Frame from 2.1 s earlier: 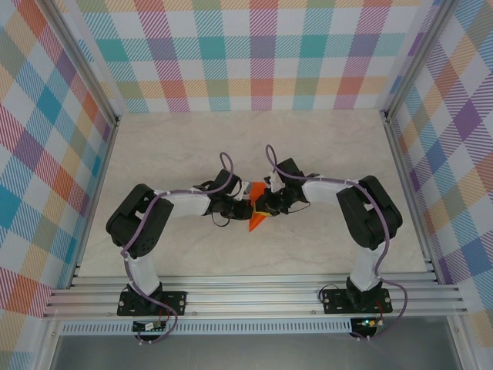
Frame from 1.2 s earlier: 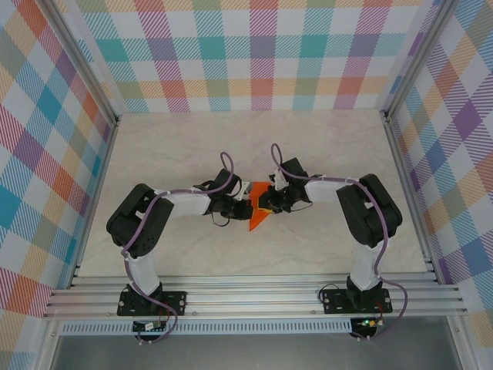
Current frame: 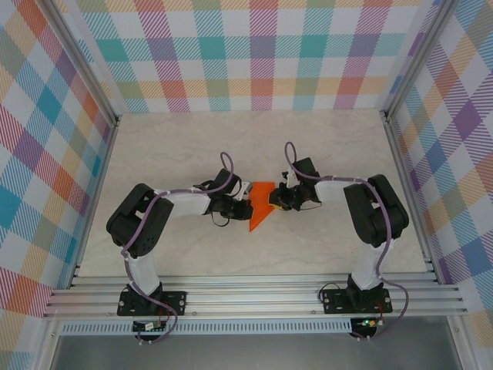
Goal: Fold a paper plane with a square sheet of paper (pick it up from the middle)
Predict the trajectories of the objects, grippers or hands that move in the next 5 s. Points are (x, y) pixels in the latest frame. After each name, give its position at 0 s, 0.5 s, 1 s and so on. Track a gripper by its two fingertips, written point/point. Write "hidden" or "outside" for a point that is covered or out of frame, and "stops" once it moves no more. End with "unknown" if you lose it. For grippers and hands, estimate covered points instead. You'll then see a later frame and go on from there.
robot's right gripper: (268, 203)/(271, 204) (254, 219)/(256, 220) (250, 222)/(252, 223) (249, 225)/(251, 226) (250, 226)/(252, 227) (247, 229)/(248, 230) (250, 225)/(251, 225) (261, 213)/(263, 213) (265, 207)/(267, 208) (267, 205)/(268, 206) (270, 199)/(272, 200)

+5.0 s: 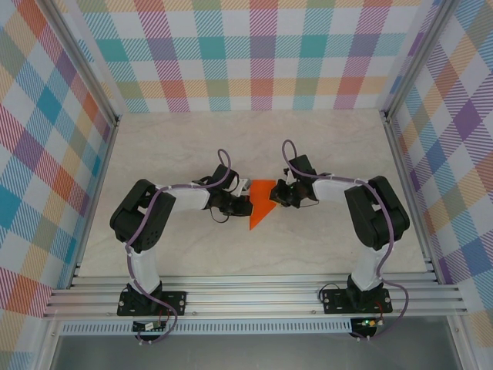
robot's left gripper: (252, 212)/(252, 212) (248, 210)/(255, 210) (254, 203)/(258, 203) (255, 219)/(258, 219) (255, 219)/(257, 219) (255, 219)/(260, 219) (259, 220)/(262, 220) (254, 224)/(257, 224) (246, 232)/(248, 232) (256, 209)/(258, 209) (255, 215)/(255, 215)
robot's right gripper: (270, 199)/(272, 200) (270, 201)/(272, 202) (271, 201)/(272, 202) (270, 200)/(273, 201) (263, 199)/(264, 200) (259, 206)/(260, 206) stops

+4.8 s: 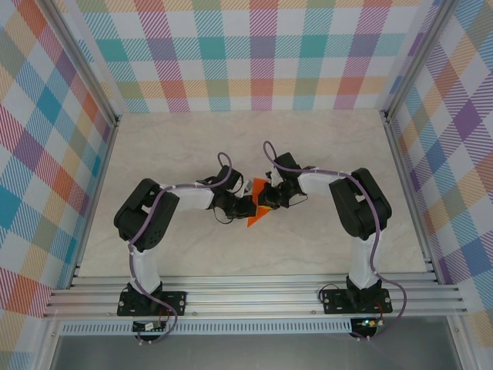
robot's left gripper: (255, 215)/(255, 215) (255, 215)/(255, 215) (254, 215)/(255, 215) (251, 219)/(251, 219) (255, 197)/(257, 197) (253, 201)/(254, 200) (250, 200)/(254, 200) (242, 205)/(251, 206) (247, 218)/(259, 222) stops
robot's right gripper: (259, 205)/(260, 206) (258, 210)/(259, 210) (264, 208)/(265, 209) (277, 196)/(280, 198) (275, 200)/(283, 205) (264, 205)/(272, 210) (260, 201)/(266, 203) stops

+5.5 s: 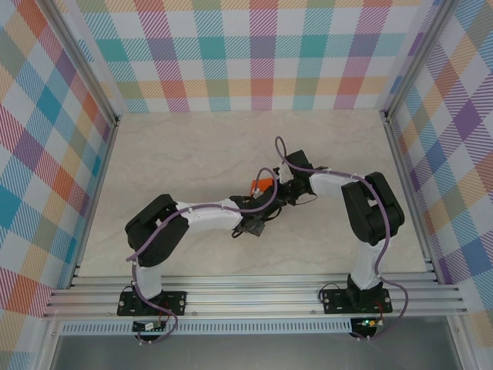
robot's right gripper: (262, 202)/(264, 202) (263, 201)/(264, 202) (262, 200)/(264, 201) (262, 200)/(263, 200) (262, 201)/(263, 201) (262, 201)/(266, 203) (266, 196)/(276, 199) (261, 201)/(264, 202) (254, 200)/(257, 201) stops

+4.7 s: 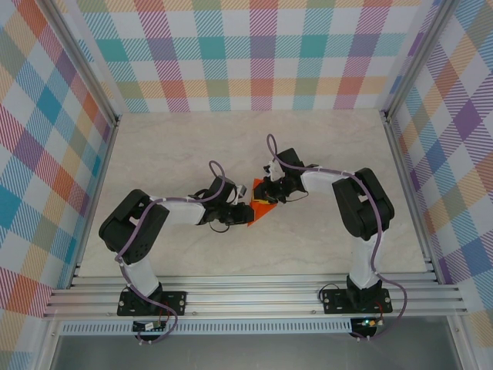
robot's left gripper: (249, 218)/(253, 218) (248, 218)/(252, 218) (249, 218)/(249, 218) (247, 217)/(249, 216) (244, 218)/(248, 217) (246, 219)/(246, 219) (247, 219)/(247, 219) (248, 218)/(248, 218) (239, 217)/(244, 216) (242, 209)/(244, 208) (251, 214)/(253, 213)

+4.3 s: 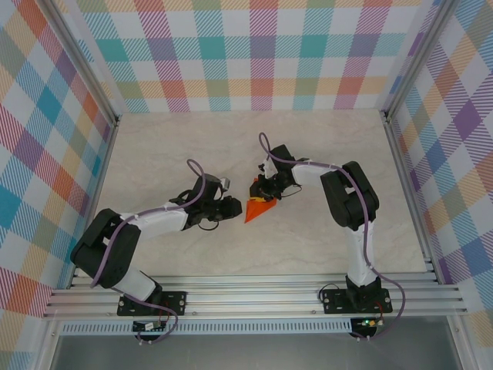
robot's left gripper: (237, 210)/(241, 209) (249, 211)/(252, 210) (249, 218)/(251, 217) (240, 224)/(243, 224) (253, 208)/(256, 207) (247, 222)/(250, 221) (238, 229)/(241, 229) (253, 209)/(255, 209) (252, 216)/(253, 216) stops
robot's right gripper: (249, 198)/(252, 199) (249, 198)/(252, 199) (249, 199)/(252, 200) (250, 199)/(252, 200) (250, 199)/(252, 200) (250, 199)/(252, 200) (250, 199)/(252, 200) (249, 199)/(252, 200) (249, 199)/(252, 200) (260, 188)/(262, 189) (252, 204)/(254, 205)

